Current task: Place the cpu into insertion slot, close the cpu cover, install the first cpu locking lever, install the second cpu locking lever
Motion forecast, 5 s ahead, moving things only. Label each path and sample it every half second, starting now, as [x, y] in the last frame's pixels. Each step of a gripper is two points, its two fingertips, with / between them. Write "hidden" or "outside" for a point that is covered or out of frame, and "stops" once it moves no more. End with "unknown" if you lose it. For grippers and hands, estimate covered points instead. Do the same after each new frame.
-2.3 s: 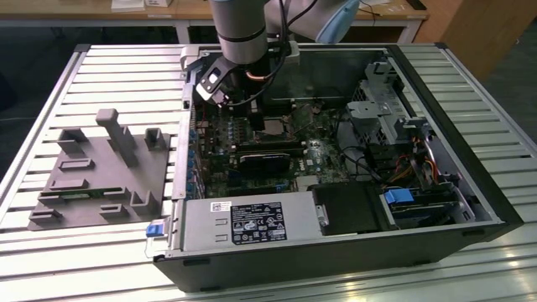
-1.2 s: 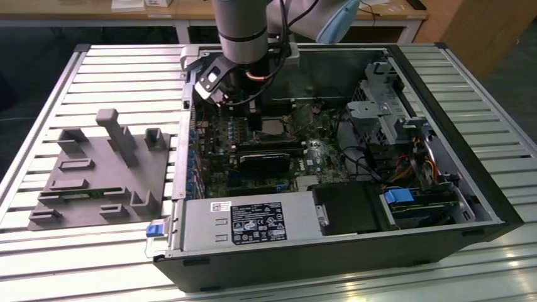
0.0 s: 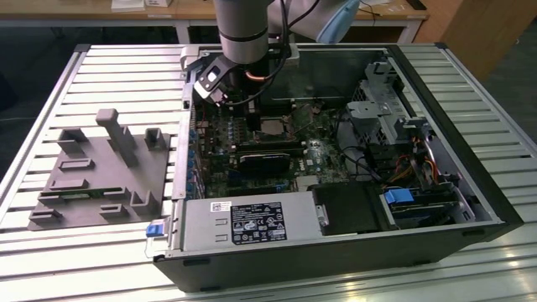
square silver CPU: [253, 123] [256, 123] [258, 123] [260, 123] [262, 123] [264, 123] [265, 123] [267, 124] stops
gripper: [256, 133]/[254, 115] [255, 133]/[254, 115] [257, 133]/[255, 115] [259, 133]/[257, 115] [263, 133]/[261, 115] [266, 133]/[264, 115] [267, 133]/[265, 116] [268, 134]/[266, 117] stops

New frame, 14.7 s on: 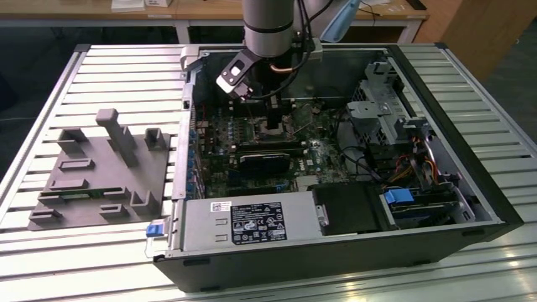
gripper: [273, 131]/[270, 114] [273, 131]/[270, 114] [273, 129]/[271, 117] [272, 126]/[271, 120] [272, 123]/[272, 123] [272, 123]/[272, 123] [274, 123]/[274, 123] [274, 121]/[274, 121] [275, 118]/[275, 118] [275, 113]/[275, 113] [276, 111]/[276, 111]

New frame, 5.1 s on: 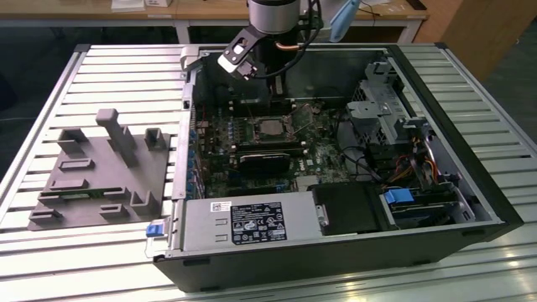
gripper: [276, 111]/[276, 111] [276, 111]/[276, 111] [276, 111]/[276, 111] [276, 111]/[276, 111] [276, 111]/[276, 111] [276, 111]/[276, 111] [278, 110]/[278, 110] [283, 110]/[283, 110] [289, 110]/[289, 110] [295, 110]/[295, 110] [302, 109]/[302, 109]

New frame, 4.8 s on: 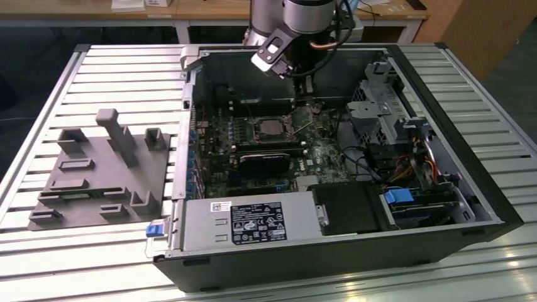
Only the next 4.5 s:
gripper: [299, 109]/[299, 109] [306, 109]/[306, 109] [314, 109]/[314, 109] [319, 109]/[319, 109] [320, 110]/[320, 109] [320, 112]/[320, 112] stops

